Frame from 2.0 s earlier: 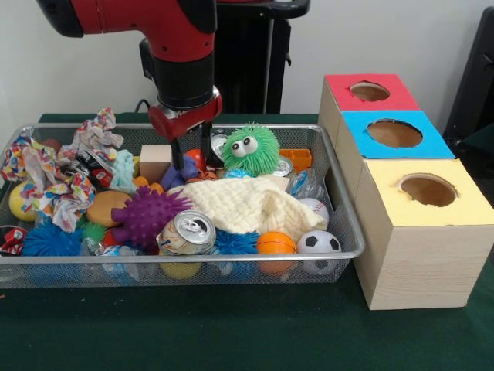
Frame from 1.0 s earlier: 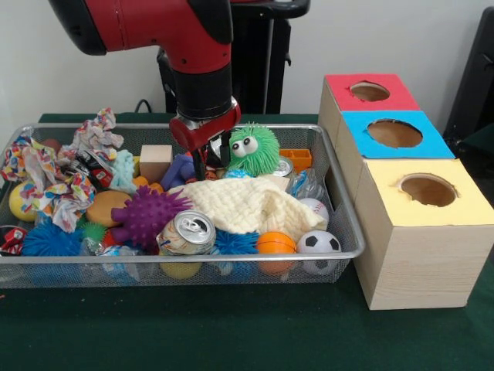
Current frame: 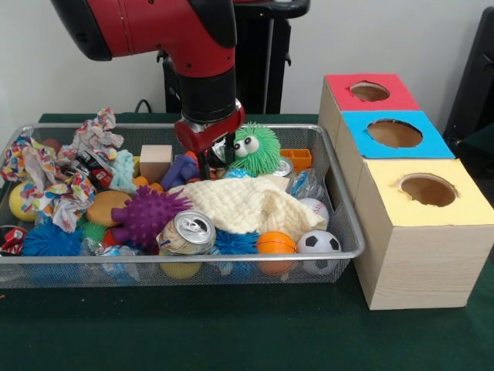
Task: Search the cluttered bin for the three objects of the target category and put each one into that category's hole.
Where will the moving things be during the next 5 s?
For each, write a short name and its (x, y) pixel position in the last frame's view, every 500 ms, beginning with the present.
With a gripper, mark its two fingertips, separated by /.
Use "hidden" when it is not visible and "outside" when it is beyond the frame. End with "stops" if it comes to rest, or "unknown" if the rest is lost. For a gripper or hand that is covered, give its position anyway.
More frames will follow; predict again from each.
gripper: (227, 170)/(211, 182) (228, 172)/(211, 184) (226, 175)/(208, 187) (225, 177)/(207, 189) (225, 177)/(207, 189) (223, 178)/(206, 190) (220, 180)/(203, 192) (208, 188)/(208, 188) (207, 190)/(207, 190) (199, 179)/(199, 179) (186, 159)/(186, 159)

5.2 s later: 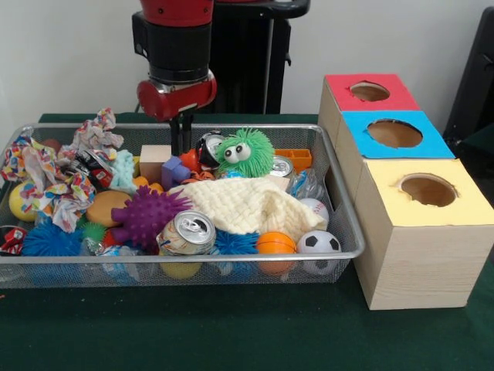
gripper: (182, 156)/(182, 156) (182, 156)/(182, 156) (195, 163)/(195, 163) (213, 161)/(195, 173) (214, 162)/(195, 173) (223, 169)/(205, 181) (231, 174)/(214, 187) (228, 176)/(211, 188) (222, 176)/(204, 188) (218, 177)/(199, 189) (216, 181)/(198, 193)

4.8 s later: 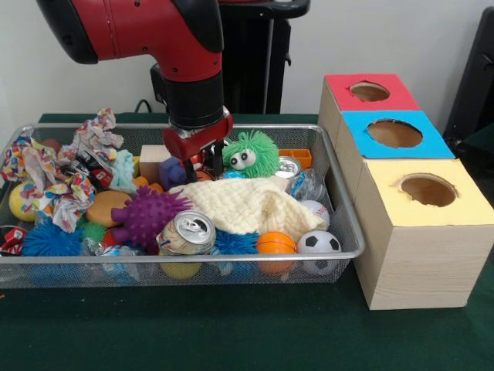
gripper: (216, 179)/(198, 191) (214, 182)/(197, 194) (212, 183)/(195, 195) (210, 185)/(197, 195) (201, 196)/(201, 196) (201, 196)/(201, 196) (195, 182)/(195, 182) (187, 170)/(187, 170) (181, 164)/(181, 164) (197, 162)/(178, 172) (200, 163)/(181, 174)

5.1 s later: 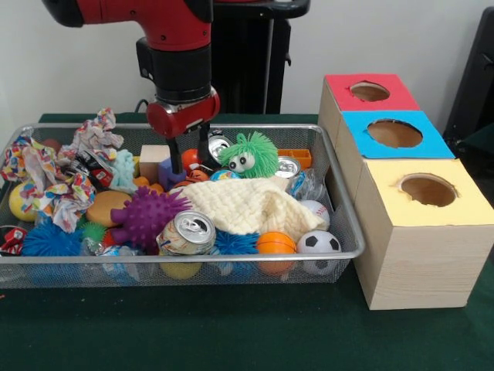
gripper: (201, 164)/(183, 174) (216, 172)/(198, 183) (219, 176)/(202, 188) (220, 176)/(203, 188) (212, 175)/(194, 187) (199, 172)/(181, 182) (207, 180)/(192, 190) (217, 193)/(202, 203) (207, 203)/(191, 214) (202, 202)/(184, 213) (196, 196)/(178, 207)

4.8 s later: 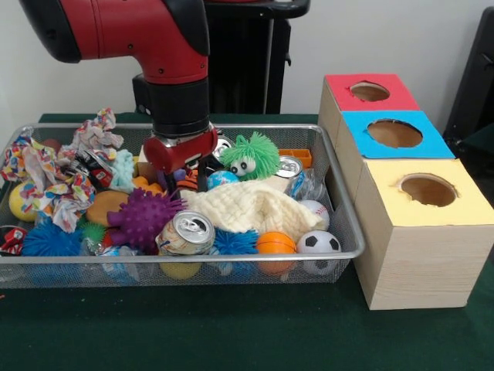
purple toy block: (171, 174) (168, 171) (166, 170) (167, 169) (167, 167) (167, 165) (171, 162) (172, 160) (172, 159) (171, 158) (168, 158)
small red ball: (191, 161) (191, 160) (192, 159) (195, 160) (198, 160) (198, 160) (201, 160) (201, 160) (202, 160) (203, 162) (204, 164)
wooden cube: (154, 162) (150, 161) (146, 161) (141, 161) stops
gripper: (200, 201)/(182, 212) (187, 187)/(168, 197) (178, 178)/(159, 187) (180, 175)/(162, 185) (178, 172)/(161, 182) (179, 170)/(162, 180) (185, 167)/(168, 177) (187, 165)/(172, 175) (188, 165)/(171, 175) (188, 165)/(169, 173) (183, 172)/(161, 176)

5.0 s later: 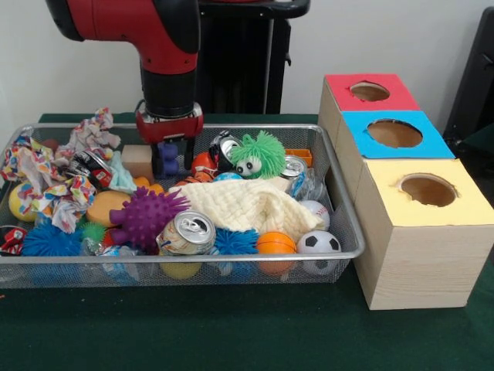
purple toy block: (168, 158) (168, 157) (168, 151) (170, 149) (172, 149) (173, 153) (173, 155) stops
gripper: (183, 172)/(161, 176) (183, 175)/(159, 177) (184, 168)/(160, 168) (189, 156)/(164, 155) (193, 156)/(169, 152) (196, 158)/(172, 154) (195, 160)/(172, 155) (200, 165)/(177, 160) (201, 171)/(178, 165) (201, 178)/(180, 172) (201, 182)/(179, 176)

